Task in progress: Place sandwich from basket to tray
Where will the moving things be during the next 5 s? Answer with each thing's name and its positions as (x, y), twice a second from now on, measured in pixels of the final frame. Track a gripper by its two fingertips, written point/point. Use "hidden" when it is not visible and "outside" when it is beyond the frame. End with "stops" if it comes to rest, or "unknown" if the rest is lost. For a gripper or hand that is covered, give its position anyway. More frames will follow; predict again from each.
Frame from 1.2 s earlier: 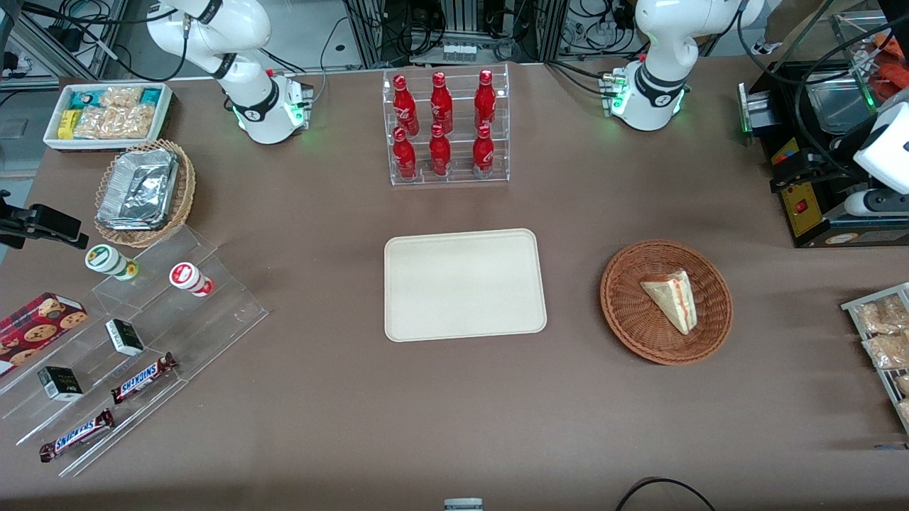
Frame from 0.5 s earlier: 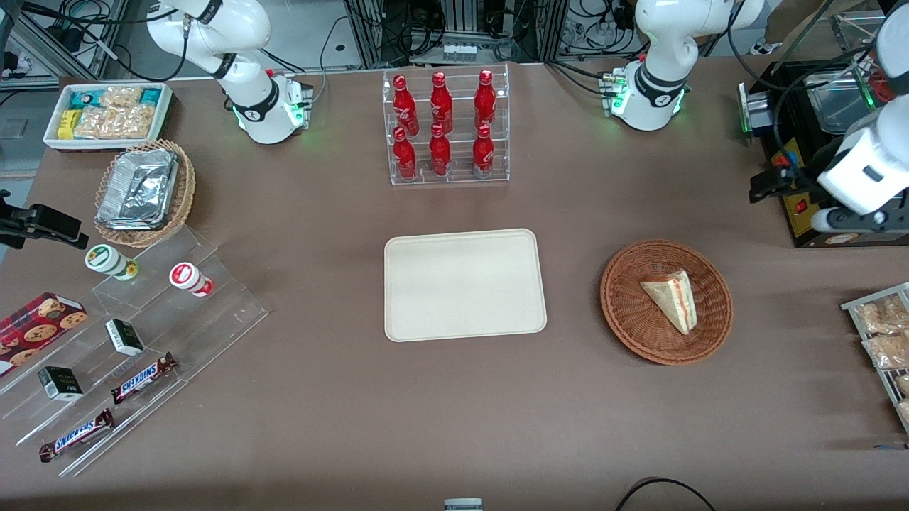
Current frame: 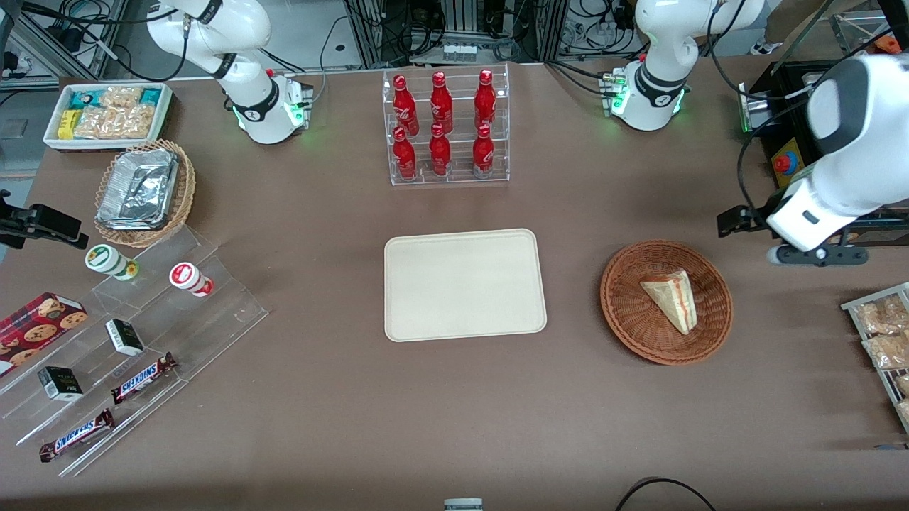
triangular sandwich: (673, 299) (673, 299) (673, 299) (673, 299) (673, 299) (672, 297) (659, 290) (606, 291) (531, 296) (498, 296) (482, 293)
gripper: (722, 233)/(770, 234) (698, 257)/(742, 252) (677, 282)/(711, 262) (673, 290)/(703, 267) (663, 300)/(690, 277) (666, 287)/(678, 278) (659, 277)/(666, 274) (599, 273)/(607, 271) (531, 283)/(538, 282) (480, 287)/(486, 285) (463, 280)/(470, 278)

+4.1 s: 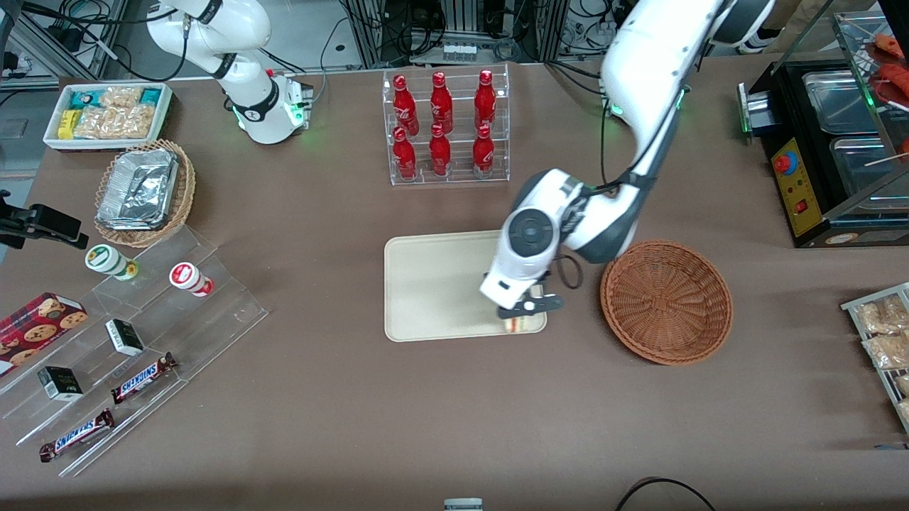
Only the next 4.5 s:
triangular sandwich: (510, 298) (494, 295) (477, 293) (461, 290) stops
gripper: (513, 285)/(520, 283) (472, 286)/(479, 284) (462, 278)/(468, 276) (452, 277)/(472, 272) (439, 276)/(478, 266) (476, 277)/(518, 263) (567, 285)/(614, 276) (645, 263)/(695, 263) (729, 209)/(784, 215) (784, 172)/(844, 179)

